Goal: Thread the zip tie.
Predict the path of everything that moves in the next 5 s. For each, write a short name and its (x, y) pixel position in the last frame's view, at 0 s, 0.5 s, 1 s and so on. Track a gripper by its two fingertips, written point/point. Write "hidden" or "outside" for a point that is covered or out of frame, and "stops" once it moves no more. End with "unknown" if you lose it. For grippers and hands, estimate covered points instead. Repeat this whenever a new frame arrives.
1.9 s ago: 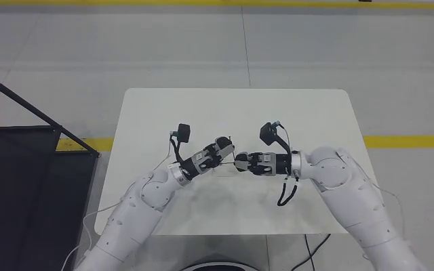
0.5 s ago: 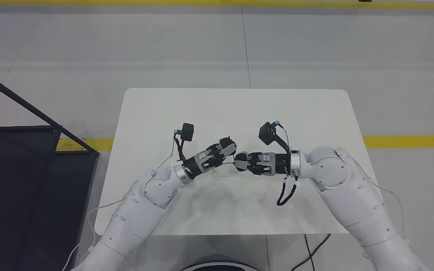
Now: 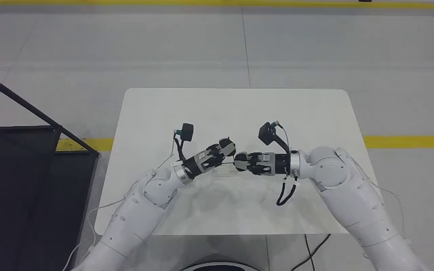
black zip tie: (232, 150) (231, 148) (215, 150) (215, 151) (215, 151) (215, 151) (215, 151) (214, 151) (208, 148) (209, 149) (215, 150)
black zip tie: (229, 163) (229, 163) (229, 163) (229, 163) (229, 163) (229, 163) (229, 161) (232, 153) (239, 150) (240, 147) (247, 139)
robot's left gripper: (235, 143)/(235, 144) (234, 141)/(234, 142) (216, 142)/(217, 142) (216, 143)/(217, 144) (216, 144)/(216, 144) (216, 144)/(216, 144) (216, 144)/(216, 144) (214, 142)/(214, 142) (209, 140)/(209, 140) (211, 140)/(211, 140) (217, 142)/(217, 143)
robot's right gripper: (233, 163)/(233, 163) (232, 165)/(234, 159) (242, 169)/(256, 154) (238, 172)/(254, 157) (233, 169)/(250, 159) (235, 162)/(242, 159) (236, 160)/(238, 159) (244, 151)/(244, 151) (251, 150)/(251, 150) (252, 148)/(252, 148) (261, 140)/(261, 140)

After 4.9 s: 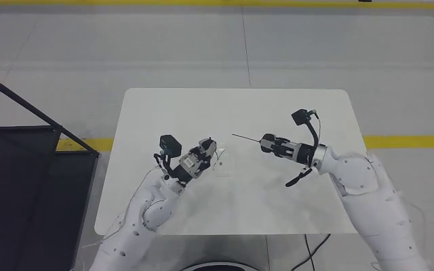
black zip tie: (214, 149) (217, 152) (220, 155) stops
black zip tie: (248, 138) (246, 142) (245, 146) (242, 152) (239, 151) stops
robot's left gripper: (215, 141)/(215, 141) (220, 146)/(220, 146) (222, 147)/(222, 147) stops
robot's right gripper: (259, 141)/(259, 141) (263, 141)/(263, 141) (258, 147)/(259, 147) (254, 154)/(254, 154) (252, 153)/(252, 152) stops

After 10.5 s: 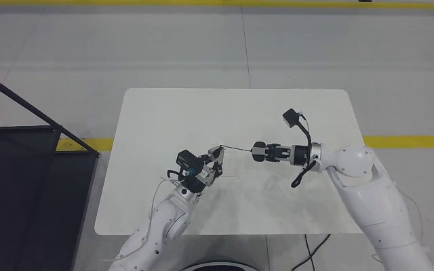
robot's right gripper: (251, 150)/(251, 150) (251, 150)/(251, 150) (251, 150)/(251, 150) (250, 149)/(250, 149) (250, 149)/(250, 149) (250, 151)/(250, 151) (250, 150)/(250, 150) (250, 149)/(251, 149) (251, 149)/(251, 149) (257, 148)/(257, 148) (256, 159)/(257, 159)

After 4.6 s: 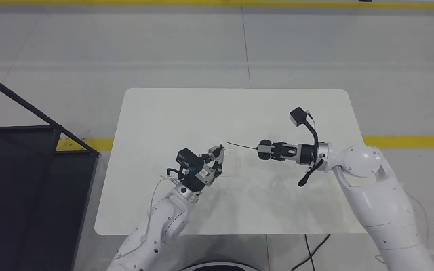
black zip tie: (243, 146) (242, 157) (241, 156) (240, 155) (239, 154) stops
robot's right gripper: (256, 148)/(256, 148) (256, 159)/(256, 159) (252, 153)/(253, 153) stops

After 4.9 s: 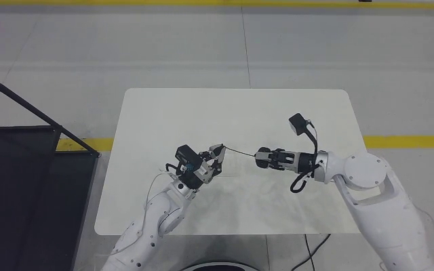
robot's left gripper: (225, 145)/(225, 146) (225, 145)/(225, 146) (225, 145)/(225, 146) (225, 145)/(225, 146) (225, 145)/(225, 145) (216, 140)/(217, 141) (217, 140)/(218, 140) (221, 142)/(221, 142) stops
robot's right gripper: (254, 155)/(254, 155) (252, 154)/(253, 154) (252, 153)/(252, 153) (252, 151)/(252, 151) (258, 150)/(258, 150) (260, 161)/(260, 161) (251, 163)/(251, 163) (251, 155)/(251, 155) (248, 157)/(248, 157) stops

